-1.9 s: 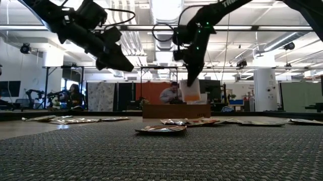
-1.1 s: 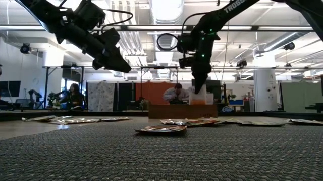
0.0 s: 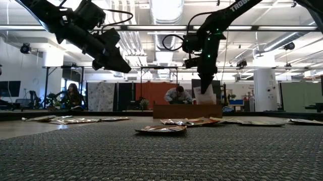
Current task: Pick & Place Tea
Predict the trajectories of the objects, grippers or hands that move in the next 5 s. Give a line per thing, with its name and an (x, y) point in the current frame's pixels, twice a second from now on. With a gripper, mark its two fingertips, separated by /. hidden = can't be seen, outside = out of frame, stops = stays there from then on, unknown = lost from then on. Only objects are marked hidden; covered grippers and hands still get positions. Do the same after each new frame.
white Tazo tea packet: (204, 97) (209, 102) (211, 107) stops
wooden tea box: (188, 111) (192, 111) stops
robot's left gripper: (128, 71)/(131, 70) (128, 72)/(130, 70) (128, 72)/(130, 70) (124, 78)/(126, 76) (88, 101)/(90, 100) (94, 85)/(96, 84) (96, 82)/(96, 79) (95, 82)/(95, 80) (94, 83)/(94, 80) (94, 83)/(94, 80) (108, 69)/(106, 64)
robot's right gripper: (203, 94)/(203, 94) (210, 96)/(210, 95) (210, 92)/(210, 91) (204, 85)/(204, 85) (196, 83)/(197, 87) (225, 86)/(225, 88) (222, 93)/(225, 97) (248, 103)/(253, 106) (238, 94)/(243, 100) (220, 89)/(230, 101) (199, 99)/(215, 115)

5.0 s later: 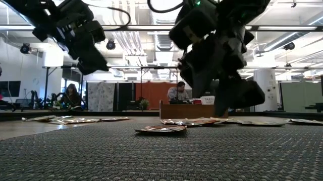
orange and yellow tea packet: (161, 129) (161, 129) (152, 129) (138, 127) (136, 126) (134, 125) (135, 116) (147, 72) (158, 37) stops
red foil tea packet: (182, 122) (182, 122) (179, 122) (173, 122) (172, 121) stops
robot's left gripper: (108, 69)/(106, 64) (117, 83)/(114, 79) (136, 100)/(132, 96) (130, 127)/(126, 125) (128, 127)/(124, 125) (131, 124)/(128, 122) (132, 119)/(129, 116) (127, 45)/(131, 40) (124, 41)/(125, 33) (137, 26)/(139, 17) (136, 33)/(139, 25)
robot's right gripper: (199, 99)/(215, 115) (183, 100)/(200, 117) (171, 120)/(191, 139) (149, 116)/(167, 133) (142, 111)/(158, 125) (147, 117)/(155, 124) (149, 118)/(149, 118) (163, 65)/(163, 65) (162, 39)/(162, 39) (162, 38)/(162, 38) (165, 38)/(165, 38)

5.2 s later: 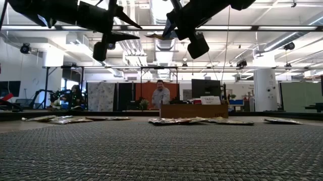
orange and yellow tea packet: (158, 36) (159, 36) (158, 37) (157, 38) (154, 43) (152, 49) (150, 48) (147, 49) (145, 50) (140, 52) (142, 49)
robot's left gripper: (140, 36)/(142, 28) (152, 36)/(155, 28) (153, 35)/(153, 35) (150, 36)/(150, 36) (131, 43)/(131, 43) (142, 44)/(142, 44) (140, 43)/(140, 43) (138, 44)/(138, 44) (134, 45)/(134, 45) (130, 47)/(130, 47) (133, 43)/(133, 43)
robot's right gripper: (163, 38)/(163, 38) (163, 38)/(163, 38) (163, 39)/(163, 39) (161, 36)/(163, 38) (156, 28)/(159, 32) (148, 28)/(150, 31) (148, 31)/(150, 33) (148, 31)/(151, 33) (148, 30)/(151, 33) (148, 32)/(152, 35) (144, 29)/(148, 32)

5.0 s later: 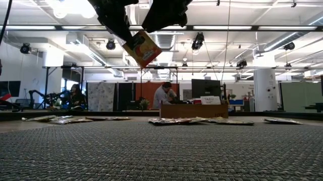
orange and yellow tea packet: (142, 49) (147, 46) (146, 45) (145, 44) (146, 43) (148, 38) (149, 33) (149, 33) (149, 33) (149, 34) (151, 39)
robot's left gripper: (133, 43)/(133, 43) (136, 40)/(136, 40) (137, 39)/(137, 39) (137, 33)/(137, 31) (119, 33)/(120, 30) (122, 33)/(123, 27) (133, 39)/(135, 33) (138, 38)/(139, 32) (143, 33)/(144, 27) (149, 33)/(149, 31) (147, 40)/(147, 39)
robot's right gripper: (144, 29)/(148, 32) (142, 36)/(145, 39) (143, 37)/(144, 38) (144, 37)/(144, 37) (149, 38)/(149, 38) (149, 27)/(149, 27) (150, 28)/(150, 28) (150, 28)/(150, 28) (150, 27)/(150, 27) (152, 31)/(152, 31) (159, 36)/(163, 45)

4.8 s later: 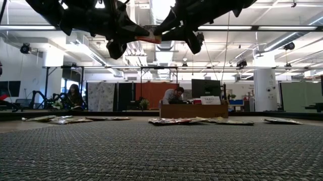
orange and yellow tea packet: (149, 34) (155, 46) (162, 58) (167, 59) (172, 59) (173, 61) (181, 73) (192, 92) (193, 100) (191, 105) (190, 107)
robot's left gripper: (148, 36)/(149, 35) (145, 47)/(145, 47) (160, 61)/(160, 61) (170, 60)/(171, 60) (170, 62)/(170, 61) (168, 65)/(170, 63) (149, 81)/(151, 79) (141, 65)/(144, 60) (139, 65)/(143, 60) (138, 66)/(142, 62) (138, 67)/(142, 62)
robot's right gripper: (154, 35)/(157, 40) (173, 36)/(177, 46) (174, 36)/(177, 42) (174, 45)/(176, 48) (175, 53)/(175, 54) (177, 57)/(177, 57) (183, 64)/(183, 64) (195, 88)/(195, 88) (194, 97)/(194, 97) (189, 99)/(189, 99) (190, 99)/(189, 98)

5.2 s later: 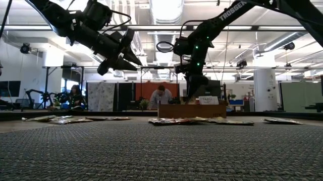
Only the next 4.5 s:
robot's left gripper: (137, 69)/(141, 64) (138, 72)/(141, 67) (112, 91)/(115, 88) (104, 89)/(106, 87) (96, 89)/(96, 84) (120, 89)/(120, 82) (144, 109)/(147, 104) (140, 120)/(143, 114) (143, 117)/(147, 110) (145, 120)/(149, 113)
robot's right gripper: (189, 96)/(187, 94) (178, 82)/(178, 82) (173, 79)/(172, 81) (180, 71)/(181, 74) (180, 76)/(181, 79) (184, 96)/(186, 99) (185, 115)/(187, 116) (185, 124)/(187, 125) (179, 120)/(181, 121) (180, 123)/(183, 124)

